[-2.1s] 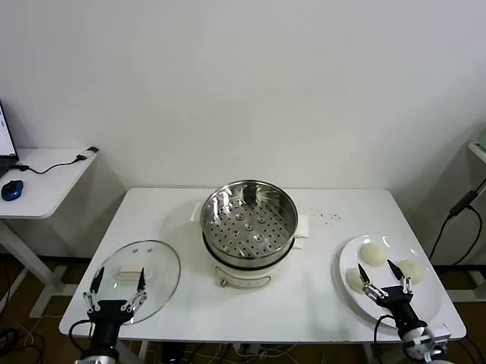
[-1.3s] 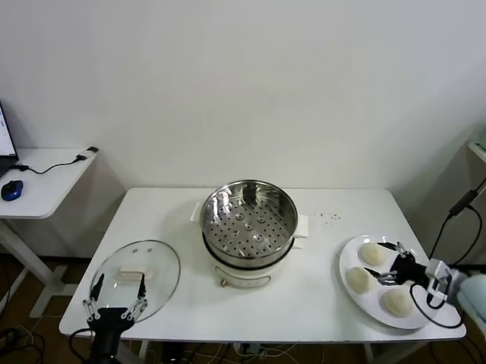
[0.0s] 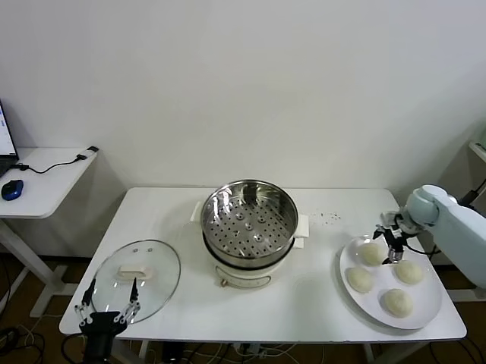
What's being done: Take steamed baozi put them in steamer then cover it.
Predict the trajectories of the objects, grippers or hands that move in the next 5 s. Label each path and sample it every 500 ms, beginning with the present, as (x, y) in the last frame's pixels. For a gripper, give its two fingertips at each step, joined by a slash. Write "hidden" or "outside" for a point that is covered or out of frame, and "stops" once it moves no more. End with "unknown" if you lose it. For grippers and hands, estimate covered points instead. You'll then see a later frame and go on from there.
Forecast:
white baozi: (373, 254) (371, 254) (368, 241) (354, 223) (299, 186) (264, 185) (248, 204) stops
robot's right gripper: (370, 240)/(378, 264) (368, 244)/(377, 265) (369, 241)/(377, 260) (339, 194)/(353, 211) (272, 169)/(294, 177) (238, 193)/(260, 194) (239, 208)/(260, 209) (237, 202)/(264, 203) (260, 171)/(287, 183) (327, 190)/(340, 216) (356, 243)/(364, 270)

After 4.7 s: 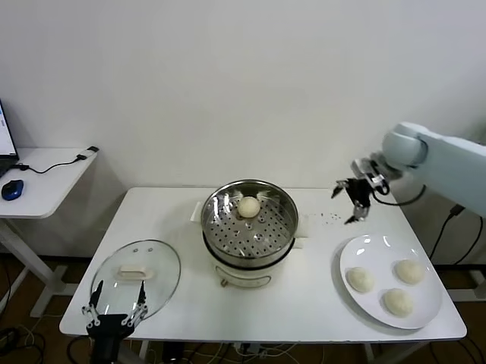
white baozi: (360, 279) (360, 279) (360, 279) (361, 274) (350, 241) (305, 191) (251, 191) (228, 216) (227, 224) stops
robot's right gripper: (345, 214)/(354, 240) (360, 256)/(367, 283) (359, 266)/(366, 293) (360, 267)/(365, 288) (347, 218)/(351, 238) (288, 169)/(292, 189) (239, 190)/(242, 210) (228, 214)/(232, 234) (228, 215)/(233, 238) (261, 194)/(268, 219) (332, 215)/(342, 242)

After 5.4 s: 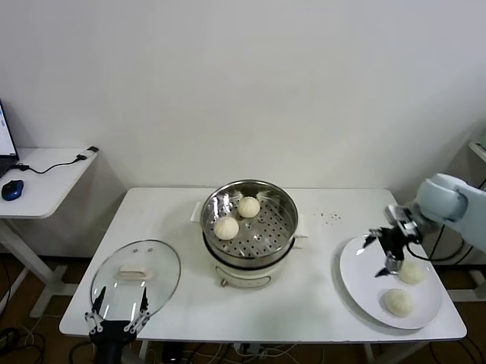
white baozi: (398, 303) (398, 303) (398, 303) (373, 272) (341, 235) (309, 197) (268, 216) (251, 239) (249, 243) stops
robot's left gripper: (105, 288)/(144, 288) (104, 290)/(143, 291) (103, 292)/(142, 292) (103, 292)/(141, 292) (105, 292)/(144, 293) (106, 293)/(145, 294) (101, 294)/(139, 294) stops
robot's right gripper: (375, 259)/(386, 288) (394, 281)/(407, 310) (393, 288)/(405, 314) (390, 285)/(401, 308) (359, 222)/(378, 239) (291, 185)/(315, 192) (247, 222)/(271, 221) (238, 243)/(262, 241) (234, 236)/(264, 234) (271, 196)/(297, 213) (351, 207)/(363, 234)

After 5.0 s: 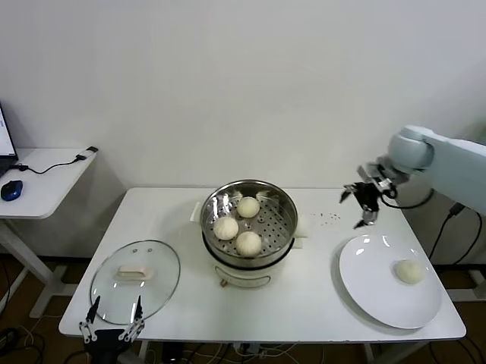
white baozi: (409, 271) (409, 271) (409, 271) (409, 271) (407, 268) (355, 230) (303, 191) (286, 196) (277, 212) (272, 222) (272, 222)
robot's left gripper: (100, 297)/(138, 296) (99, 298)/(138, 297) (99, 299)/(138, 299) (99, 299)/(138, 299) (99, 300)/(138, 300) (106, 298)/(145, 299) (117, 292)/(155, 293) (119, 288)/(157, 290) (119, 289)/(157, 291) (120, 288)/(158, 290) (123, 287)/(161, 290)
robot's right gripper: (351, 207)/(363, 234) (399, 243)/(410, 269) (406, 255)/(416, 281) (405, 260)/(415, 283) (402, 257)/(410, 277) (360, 202)/(364, 222) (299, 173)/(303, 193) (275, 195)/(280, 214) (274, 212)/(279, 231) (271, 209)/(276, 233) (274, 189)/(278, 213)

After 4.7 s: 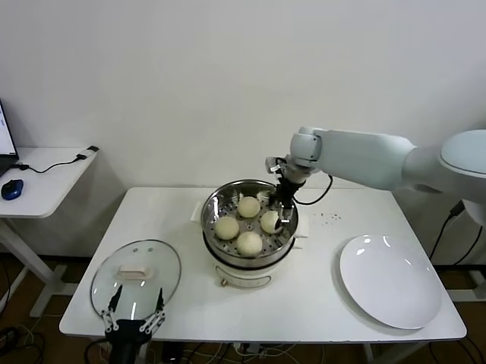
glass lid with white handle: (136, 282) (136, 282) (136, 282) (136, 282) (136, 282) (136, 282) (136, 282) (136, 282) (134, 281) (129, 276) (121, 261)
robot's left gripper: (122, 286)/(160, 289) (122, 284)/(160, 287) (116, 276)/(154, 279) (111, 271)/(148, 281) (117, 264)/(134, 281) (128, 266)/(135, 283) (129, 255)/(134, 272) (130, 247)/(134, 264) (132, 251)/(134, 260) (131, 253)/(132, 254) (114, 235)/(115, 237)
robot's right gripper: (272, 203)/(277, 226) (277, 179)/(279, 204) (295, 166)/(282, 189) (320, 181)/(300, 195) (358, 213)/(334, 221) (373, 232)/(349, 238) (378, 241)/(353, 246) (379, 248)/(353, 254) (377, 252)/(351, 259) (378, 253)/(352, 260) (381, 249)/(355, 256)

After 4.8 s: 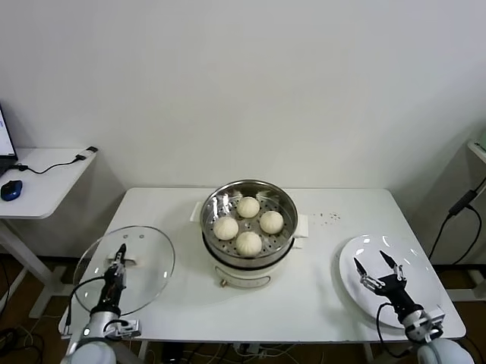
glass lid with white handle: (125, 271) (116, 246) (157, 228) (210, 212) (245, 213) (250, 217) stops
robot's left gripper: (123, 245)/(124, 246) (107, 218)/(109, 219) (148, 190)/(149, 193) (208, 181)/(208, 183) (244, 181)/(245, 184) (249, 187)/(249, 189) (247, 188)/(247, 190) (246, 190)/(246, 192) (247, 191)/(247, 196) (245, 188)/(247, 206) (216, 190)/(225, 212)
robot's right gripper: (380, 251)/(354, 258) (380, 245)/(354, 252) (378, 240)/(352, 246) (385, 240)/(359, 246) (392, 241)/(365, 247) (391, 242)/(365, 248) (391, 242)/(365, 247) stops

